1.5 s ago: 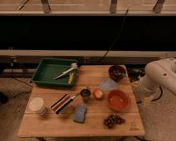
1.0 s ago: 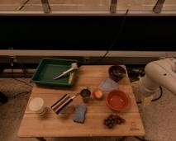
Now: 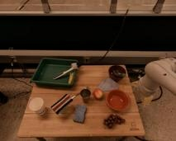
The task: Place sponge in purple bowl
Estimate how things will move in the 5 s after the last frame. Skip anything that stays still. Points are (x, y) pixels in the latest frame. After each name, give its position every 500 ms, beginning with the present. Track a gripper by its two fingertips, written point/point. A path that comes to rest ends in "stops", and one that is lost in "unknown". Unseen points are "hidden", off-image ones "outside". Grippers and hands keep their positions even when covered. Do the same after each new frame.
robot's right gripper: (142, 108)/(131, 88) (142, 108)/(131, 88) (142, 108)/(131, 88) (136, 114)/(124, 94) (123, 118)/(111, 99) (116, 121)/(102, 104) (110, 123)/(95, 107) (105, 121)/(89, 108) (99, 120)/(82, 109) (91, 119)/(72, 112) (88, 119)/(69, 113)

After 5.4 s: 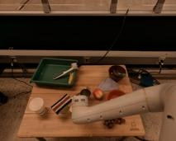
blue sponge: (80, 114) (80, 114) (80, 114) (80, 114) (80, 114) (80, 114) (81, 114) (83, 115) (84, 117) (86, 118) (96, 122)
robot's right gripper: (89, 117)/(70, 112) (93, 115)/(75, 109) (95, 116)/(77, 109) (92, 115)/(74, 109) (92, 115)/(74, 110) (89, 117)/(71, 113) (90, 117)/(72, 112) (87, 116)/(79, 114) (84, 116)/(82, 115) (86, 117)/(83, 116) (96, 119)/(94, 118)

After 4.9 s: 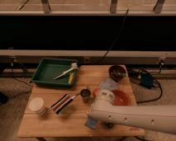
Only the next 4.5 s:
blue sponge: (93, 121) (109, 124) (127, 121) (134, 109) (134, 108) (134, 99) (131, 84) (124, 75) (119, 70) (116, 69)
robot's right gripper: (94, 118)/(91, 117) (110, 121)/(107, 120) (127, 120)/(124, 118) (135, 109)/(133, 107) (135, 108)/(132, 106) (136, 102)/(134, 99) (132, 84)/(130, 83) (127, 76)/(125, 74) (122, 71)/(118, 68) (123, 72)/(113, 62)

